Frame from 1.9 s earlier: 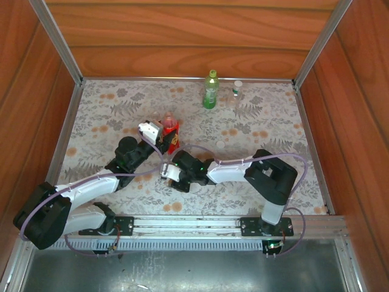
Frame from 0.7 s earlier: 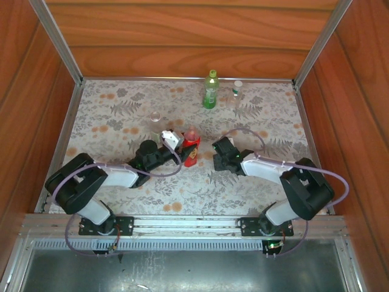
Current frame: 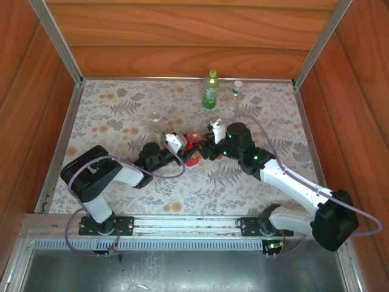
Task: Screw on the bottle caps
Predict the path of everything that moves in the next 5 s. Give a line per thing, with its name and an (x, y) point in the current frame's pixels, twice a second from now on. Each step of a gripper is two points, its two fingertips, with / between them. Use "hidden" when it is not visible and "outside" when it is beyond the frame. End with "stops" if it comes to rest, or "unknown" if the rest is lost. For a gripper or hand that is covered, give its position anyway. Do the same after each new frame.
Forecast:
robot's right gripper: (194, 144)/(204, 137) (190, 135)/(195, 131) (188, 138)/(193, 133) (189, 137)/(195, 133) (193, 136)/(198, 132) (192, 136)/(197, 133) (193, 136)/(209, 127) (215, 148)/(228, 145) (216, 156)/(224, 155) stops

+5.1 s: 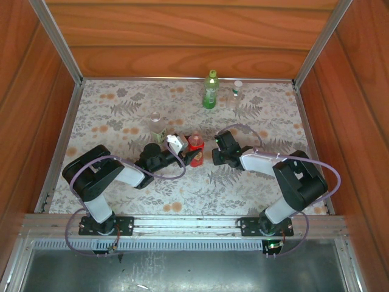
robot's right gripper: (215, 155)/(222, 154) (215, 155)/(222, 154) (216, 155)/(222, 154) (216, 150)/(222, 149) (217, 140)/(223, 139) (202, 131)/(209, 129) (194, 133)/(200, 130) stops

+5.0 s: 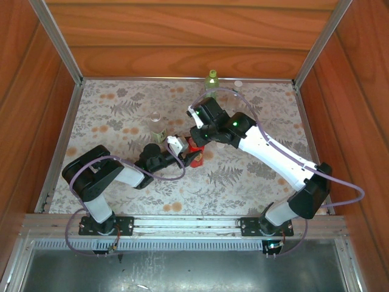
orange bottle cap: hidden hidden hidden hidden hidden hidden hidden hidden (196, 136) (196, 138) (195, 144)
robot's left gripper: (194, 138)/(201, 150) (194, 139)/(201, 151) (194, 139)/(201, 151) (194, 139)/(201, 151) (194, 139)/(201, 151) (194, 139)/(201, 151) (194, 139)/(201, 151) (194, 139)/(201, 151) (194, 139)/(201, 151) (194, 139)/(201, 151) (193, 147)/(198, 161)
robot's right gripper: (194, 135)/(200, 131) (195, 136)/(201, 133) (193, 136)/(199, 133) (192, 136)/(198, 133) (192, 136)/(198, 133) (192, 141)/(204, 135) (197, 130)/(205, 127) (194, 135)/(201, 132) (196, 134)/(201, 132) (198, 139)/(202, 138) (197, 155)/(204, 139)

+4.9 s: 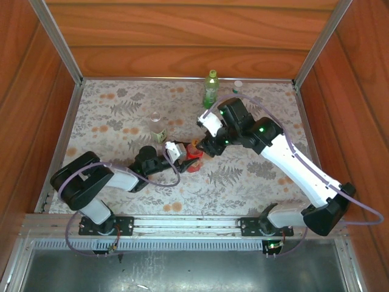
orange bottle cap: (195, 143) (196, 149) (196, 149) hidden hidden hidden (194, 151) (194, 151) stops
robot's left gripper: (193, 145)/(199, 158) (193, 150)/(197, 165) (194, 151)/(198, 165) (194, 148)/(199, 162) (196, 141)/(202, 153) (194, 143)/(200, 156) (192, 150)/(197, 164) stops
robot's right gripper: (197, 148)/(206, 135) (196, 157)/(197, 143) (195, 155)/(196, 148) (195, 151)/(196, 145) (197, 140)/(203, 137) (196, 145)/(208, 135) (199, 158)/(200, 141) (194, 159)/(193, 147) (193, 158)/(192, 151) stops

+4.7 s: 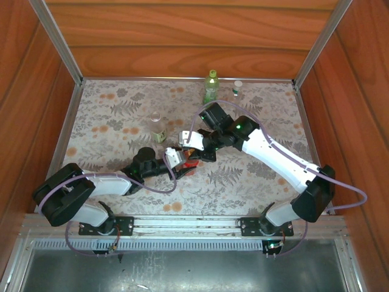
red-labelled bottle: (190, 162) (189, 161) (188, 159) (187, 160) (187, 160) (187, 160) (185, 154) (184, 152) (183, 151) (183, 156) (183, 157)
robot's left gripper: (190, 151)/(195, 166) (190, 149)/(196, 166) (191, 151)/(195, 165) (191, 152)/(195, 165) (191, 153)/(194, 166) (191, 153)/(194, 165) (187, 147)/(192, 159) (187, 144)/(192, 156) (183, 145)/(188, 157) (183, 149)/(187, 161) (183, 149)/(187, 161)
robot's right gripper: (189, 159)/(189, 152) (190, 159)/(190, 151) (189, 161)/(190, 150) (197, 161)/(197, 147) (196, 159)/(195, 148) (195, 159)/(194, 152) (191, 152)/(195, 146) (186, 150)/(198, 147) (195, 157)/(200, 141) (194, 158)/(192, 144) (192, 158)/(190, 147)

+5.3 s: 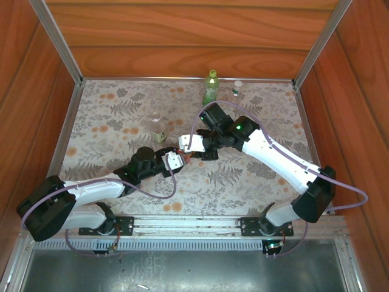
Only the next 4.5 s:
orange bottle cap: (191, 153) (190, 152) hidden (190, 146) (189, 147) (189, 148) (188, 144) (189, 147) (190, 149) (191, 150)
robot's right gripper: (191, 157)/(190, 149) (189, 155)/(190, 149) (185, 151)/(191, 149) (190, 157)/(197, 145) (192, 157)/(193, 146) (190, 152)/(191, 142) (188, 149)/(191, 143) (186, 149)/(195, 145) (197, 154)/(199, 140) (193, 156)/(192, 145)

